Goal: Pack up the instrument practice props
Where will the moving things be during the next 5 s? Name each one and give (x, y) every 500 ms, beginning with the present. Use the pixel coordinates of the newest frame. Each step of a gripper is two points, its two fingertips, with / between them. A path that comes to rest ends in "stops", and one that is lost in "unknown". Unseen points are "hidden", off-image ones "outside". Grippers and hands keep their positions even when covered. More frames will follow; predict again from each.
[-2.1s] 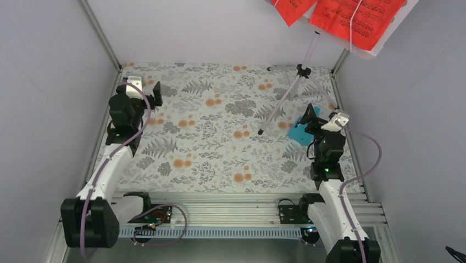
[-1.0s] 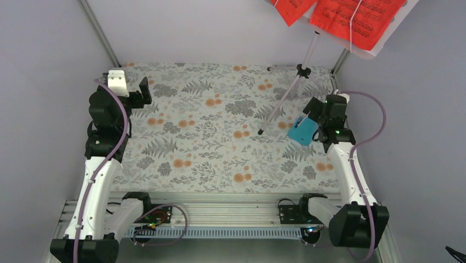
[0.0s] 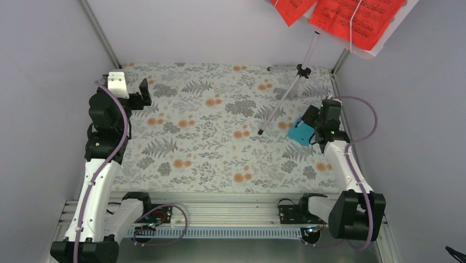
blue metronome: (304, 129) (306, 129) (306, 130) (307, 130) (306, 131) (305, 133) (293, 136) (269, 144) (244, 149) (221, 152) (214, 148)
robot's right gripper: (309, 110)/(324, 118) (311, 110)/(323, 117) (319, 104)/(329, 109) (311, 113)/(326, 120) (310, 114)/(324, 121) (314, 116)/(325, 121) (301, 119)/(312, 123) (272, 129)/(283, 130) (239, 143)/(249, 139) (214, 140)/(222, 133) (202, 139)/(214, 126)

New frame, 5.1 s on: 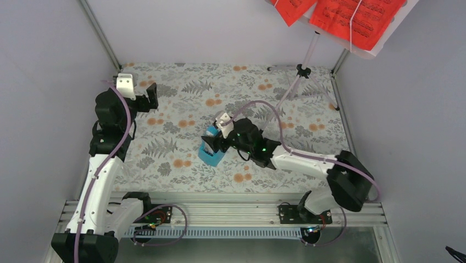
robot's left gripper: (128, 83)/(156, 84) (177, 112)/(192, 117) (191, 140)/(199, 143) (199, 149)/(205, 150) (180, 115)/(193, 117) (141, 77)/(166, 81) (135, 83)/(162, 86) stops
robot's right gripper: (202, 137)/(216, 122) (231, 134)/(247, 129) (222, 157)/(236, 152) (217, 155)/(234, 146) (212, 142)/(228, 127) (204, 141)/(219, 124) (205, 140)/(220, 125) (209, 141)/(221, 128) (210, 140)/(221, 129) stops

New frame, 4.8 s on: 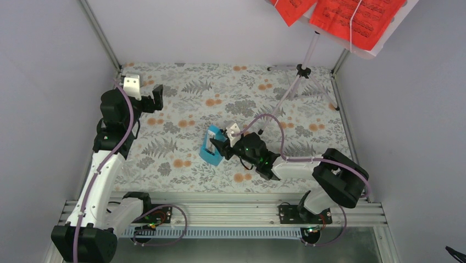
robot's left gripper: (135, 83)/(162, 86) (135, 84)/(162, 87) (135, 84)/(162, 87) (135, 84)/(162, 87) (156, 89)/(177, 96) (191, 126)/(204, 138) (202, 130)/(213, 142) (204, 130)/(213, 140) (206, 131)/(213, 139) (207, 132)/(212, 138) (205, 128)/(215, 141)
robot's right gripper: (211, 139)/(219, 131) (211, 139)/(219, 131) (210, 138)/(219, 130) (209, 137)/(221, 127) (217, 132)/(233, 117) (251, 118)/(270, 112) (250, 119)/(268, 113) (249, 120)/(267, 113) stops

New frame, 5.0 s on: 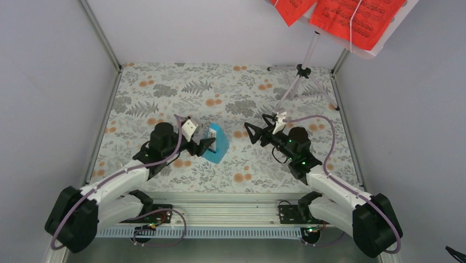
clear plastic metronome cover: hidden hidden (140, 166) (140, 166) (140, 166) (140, 166) (141, 167) (145, 168) (157, 164) (170, 159) (175, 157)
robot's left gripper: (203, 125)/(215, 139) (178, 98)/(199, 108) (154, 110)/(176, 108) (127, 131)/(147, 117) (112, 161)/(125, 140) (119, 173)/(126, 155) (124, 174)/(130, 160) (129, 168)/(131, 165) (145, 161)/(146, 160) (165, 151)/(166, 150) (162, 155)/(172, 148)
robot's right gripper: (245, 124)/(262, 116) (219, 153)/(235, 139) (215, 140)/(234, 131) (220, 130)/(240, 120) (224, 131)/(244, 122) (226, 130)/(246, 122) (227, 129)/(248, 121) (228, 128)/(249, 120) (234, 129)/(255, 122) stops

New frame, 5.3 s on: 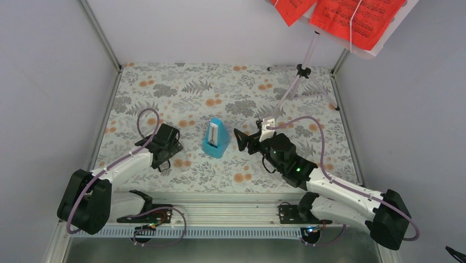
clear plastic metronome cover: (179, 155) (181, 154) (182, 154) (182, 155) (187, 155) (191, 161) (193, 162) (192, 163) (191, 163) (194, 164) (210, 160)
robot's left gripper: (157, 159)/(176, 145) (164, 152)/(174, 147) (169, 151)/(175, 149) (173, 151)/(174, 151) (182, 147)/(182, 147) (187, 156)/(187, 156) (189, 155)/(189, 155) (189, 156)/(189, 156) (188, 157)/(189, 157) (186, 162)/(196, 148) (172, 147)/(189, 138)
robot's right gripper: (235, 130)/(256, 122) (236, 130)/(257, 122) (236, 130)/(257, 122) (237, 131)/(258, 123) (221, 138)/(237, 121) (207, 174)/(218, 147) (190, 180)/(201, 155) (185, 172)/(194, 156) (185, 166)/(192, 155) (187, 165)/(194, 154) (202, 169)/(211, 156)

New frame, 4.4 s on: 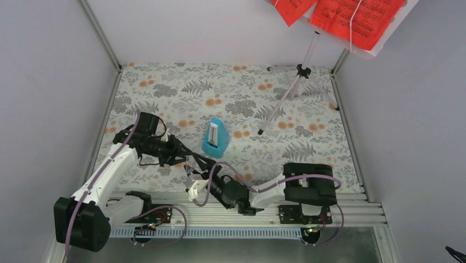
blue metronome: (216, 138) (216, 138) (216, 138) (216, 138) (220, 139) (226, 139) (229, 141) stops
clear plastic metronome cover: (191, 164) (206, 161) (227, 155) (247, 147) (250, 144) (252, 141) (248, 143) (238, 145) (234, 141) (232, 137) (232, 137)
robot's left gripper: (188, 159)/(192, 153) (176, 154)/(192, 143) (177, 140)/(191, 135) (196, 136)/(207, 137) (202, 139)/(214, 143) (214, 147)/(225, 153) (213, 138)/(226, 144) (187, 118)/(206, 124) (187, 118)/(207, 124) (190, 119)/(209, 126) (191, 119)/(210, 125)
robot's right gripper: (185, 165)/(193, 155) (199, 166)/(208, 153) (220, 161)/(229, 151) (247, 141)/(258, 137) (252, 133)/(262, 130) (253, 132)/(263, 129) (255, 132)/(266, 129) (236, 144)/(246, 138) (232, 139)/(243, 133) (228, 138)/(239, 133) (228, 140)/(239, 134)

